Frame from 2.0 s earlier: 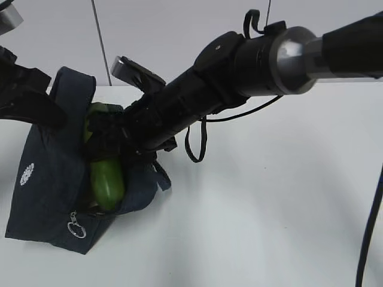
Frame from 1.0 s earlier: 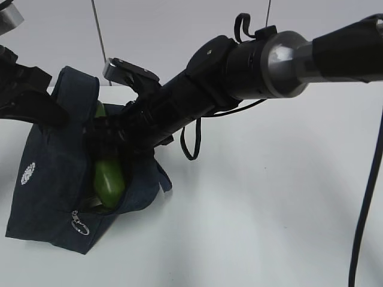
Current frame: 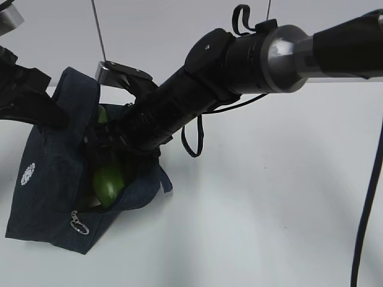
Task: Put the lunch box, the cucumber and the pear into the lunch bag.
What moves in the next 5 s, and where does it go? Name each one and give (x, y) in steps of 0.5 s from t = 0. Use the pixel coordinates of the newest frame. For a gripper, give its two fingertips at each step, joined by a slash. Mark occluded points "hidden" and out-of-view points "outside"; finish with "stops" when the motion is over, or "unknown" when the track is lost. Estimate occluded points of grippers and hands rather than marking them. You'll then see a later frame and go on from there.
dark blue lunch bag: (81, 167) (81, 167) (81, 167) (81, 167) (81, 167) (97, 155) (128, 135) (150, 137) (163, 134) (172, 141) (175, 145)
green cucumber: (107, 157) (106, 155) (105, 155) (106, 154) (106, 154) (122, 146) (150, 132) (161, 127) (170, 133) (181, 135) (186, 140)
yellow pear: hidden hidden hidden hidden hidden hidden (124, 143) (144, 139) hidden (168, 135) (169, 136)
robot's left gripper: (65, 123)/(65, 123) (64, 123)/(64, 123) (64, 123)/(65, 123) (64, 123)/(65, 123) (64, 123)/(65, 123) (67, 121)/(67, 120) (88, 108)/(89, 107) (116, 117)/(116, 116) (129, 112)/(130, 111) (139, 110)/(139, 110) (142, 117)/(142, 117)
robot's right gripper: (76, 167)/(112, 162) (82, 149)/(115, 142) (108, 131)/(138, 120) (130, 137)/(157, 123) (140, 148)/(146, 145) (138, 129)/(138, 128) (168, 104)/(169, 104) (189, 92)/(189, 92) (198, 88)/(199, 88) (208, 109)/(208, 108) (215, 118)/(216, 118)

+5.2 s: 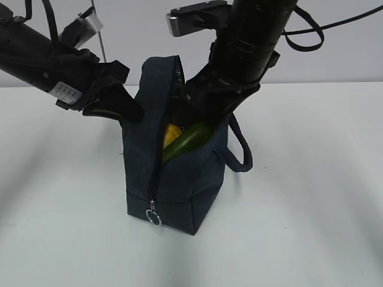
dark blue lunch bag: (175, 146) (176, 148) (179, 150) (183, 149) stops
green cucumber: (187, 143) (185, 149) (186, 152) stops
yellow pear: (170, 137) (171, 137) (176, 137) (181, 136) stops
robot's left gripper: (142, 118)/(142, 118) (141, 117)/(142, 117) (133, 115)/(142, 111) (97, 83)/(117, 81) (67, 74)/(88, 76) (42, 113)/(62, 118) (52, 142)/(66, 145) (63, 124)/(77, 127) (64, 127)/(78, 132) (63, 121)/(77, 125) (62, 119)/(77, 123)
robot's right gripper: (211, 119)/(217, 116) (193, 115)/(221, 100) (211, 81)/(241, 66) (212, 77)/(243, 63) (229, 78)/(262, 64) (237, 101)/(272, 91) (234, 96)/(269, 88) (237, 114)/(271, 101) (256, 160)/(278, 147) (235, 199)/(253, 184) (213, 213)/(229, 197)

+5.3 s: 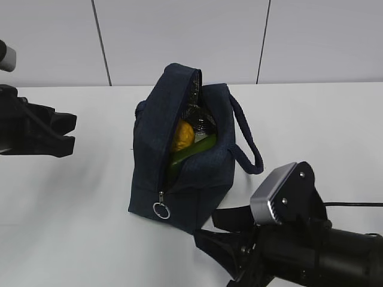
robot's right gripper: (198, 239)/(213, 220) (190, 256)/(204, 236) (173, 244)/(186, 223) (167, 237)/(179, 219) (166, 225)/(176, 210) (166, 226)/(175, 212) (165, 226)/(174, 212) (164, 225)/(172, 214) (163, 223)/(171, 212) (162, 221)/(170, 211) (166, 216)/(166, 216)

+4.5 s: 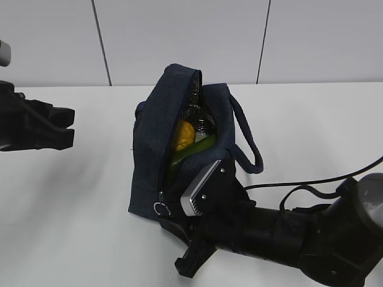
robot's left gripper: (60, 113)/(75, 117) (60, 113)/(75, 116) (60, 113)/(75, 116) (60, 113)/(75, 116) (65, 124)/(79, 127) (68, 130)/(82, 134) (72, 135)/(86, 140) (87, 182)/(99, 190) (120, 194)/(128, 204) (127, 141)/(136, 146) (130, 156)/(137, 164)
robot's right gripper: (162, 221)/(170, 211) (166, 216)/(166, 216) (171, 213)/(171, 213) (166, 203)/(166, 203) (169, 194)/(169, 194) (167, 186)/(167, 186) (168, 187)/(168, 187) stops

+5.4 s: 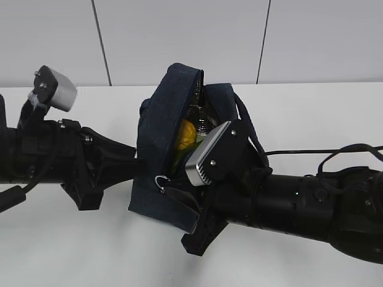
robot's left gripper: (139, 158)/(146, 166) (143, 173)/(149, 181) (144, 156)/(151, 163) (154, 169)/(154, 169) stops
robot's right gripper: (169, 188)/(169, 188) (169, 188)/(169, 188) (169, 188)/(169, 188) (168, 186)/(168, 186) (164, 162)/(164, 162) (164, 139)/(164, 139) (170, 125)/(170, 125) (178, 104)/(178, 104) (189, 90)/(189, 90) (200, 75)/(200, 75) (199, 60)/(199, 60)

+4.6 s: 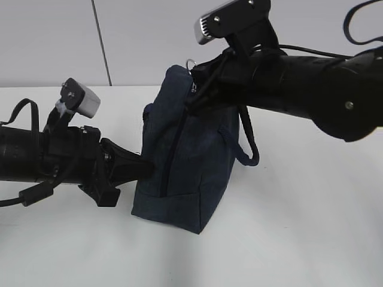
robot's right gripper: (198, 75)/(198, 75) (204, 59)/(204, 59) (206, 61)/(206, 61) (217, 58)/(217, 58) (211, 67)/(211, 67) (224, 65)/(224, 65) (219, 68)/(219, 68) (228, 82)/(228, 82) (221, 86)/(221, 86) (220, 91)/(220, 91) (224, 82)/(229, 90)

